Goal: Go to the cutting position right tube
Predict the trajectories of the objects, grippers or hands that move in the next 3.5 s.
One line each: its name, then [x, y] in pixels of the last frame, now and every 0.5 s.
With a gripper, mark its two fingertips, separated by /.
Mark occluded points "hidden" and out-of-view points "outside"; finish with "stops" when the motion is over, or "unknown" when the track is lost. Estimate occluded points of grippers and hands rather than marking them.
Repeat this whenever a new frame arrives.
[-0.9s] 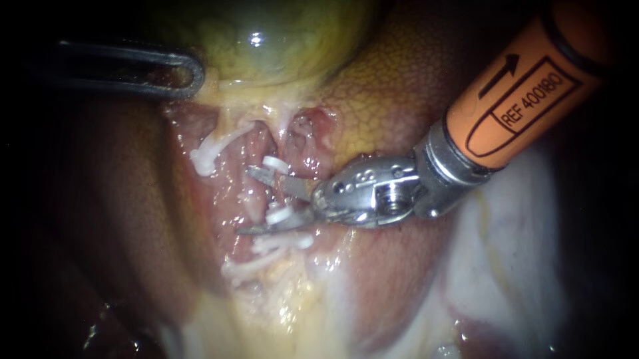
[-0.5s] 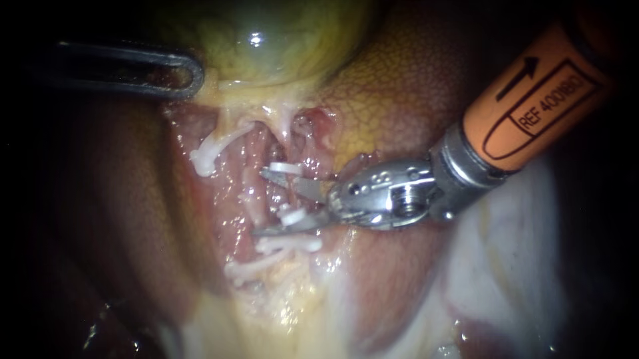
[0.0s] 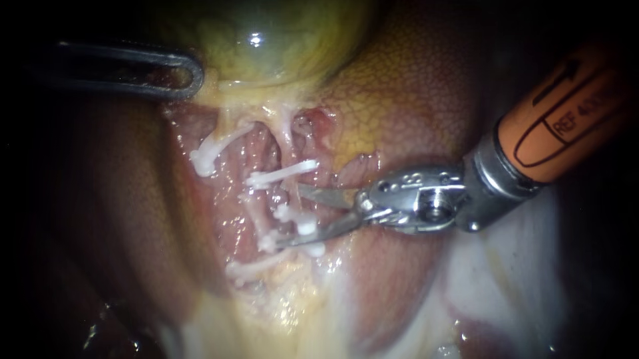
white surgical clip: [296, 216] [301, 205] [297, 215] [297, 217] [298, 217] [300, 217] [305, 219] [310, 220]
right gripper: [298, 186]/[274, 244] [300, 177]/[294, 211] [295, 167]/[299, 201] [277, 172]/[285, 204] [254, 181]/[267, 210] [235, 188]/[254, 219] [222, 193]/[249, 231] [209, 198]/[245, 243]

